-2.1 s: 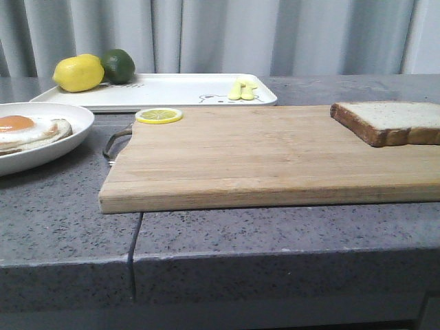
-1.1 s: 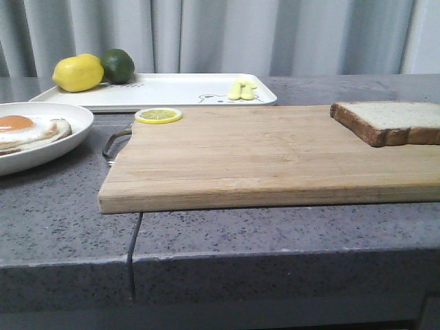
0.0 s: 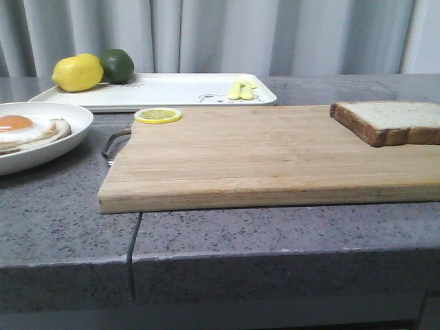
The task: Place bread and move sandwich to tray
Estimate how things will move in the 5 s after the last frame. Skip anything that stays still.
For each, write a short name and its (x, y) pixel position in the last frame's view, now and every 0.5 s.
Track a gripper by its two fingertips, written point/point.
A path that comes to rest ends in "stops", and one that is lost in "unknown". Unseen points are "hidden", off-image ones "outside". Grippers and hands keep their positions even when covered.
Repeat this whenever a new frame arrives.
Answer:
white bread slice: (400, 123) (400, 123) (400, 123) (400, 123) (400, 123) (398, 123) (377, 100) (274, 74) (123, 57) (23, 64) (7, 96)
right gripper: outside outside outside outside outside (430, 110)/(439, 135) (410, 65)/(426, 82) (321, 58)/(336, 74) (172, 45)/(186, 59) (68, 53)/(83, 66) (58, 79)/(78, 93)

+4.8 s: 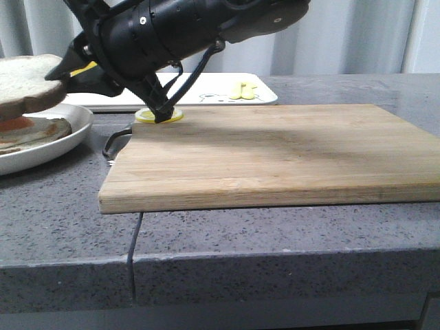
white bread slice: (7, 89) (7, 107) (7, 107) (7, 107) (7, 107) (10, 106) (40, 86) (109, 39) (148, 52) (152, 66) (152, 70)
round white plate: (5, 138) (5, 138) (5, 138) (5, 138) (5, 138) (9, 136) (41, 115) (116, 63) (154, 70) (155, 80) (154, 83)
bread topped with fried egg: (11, 135) (11, 135) (11, 135) (11, 135) (11, 135) (14, 133) (45, 112) (118, 62) (155, 69) (156, 81) (155, 84)
left gripper: outside outside outside outside outside outside outside (71, 49)/(62, 56) (102, 70)/(95, 77) (107, 79)/(100, 86) outside
right gripper: (45, 78)/(63, 89) (76, 80)/(101, 98) outside outside outside outside outside outside outside outside outside

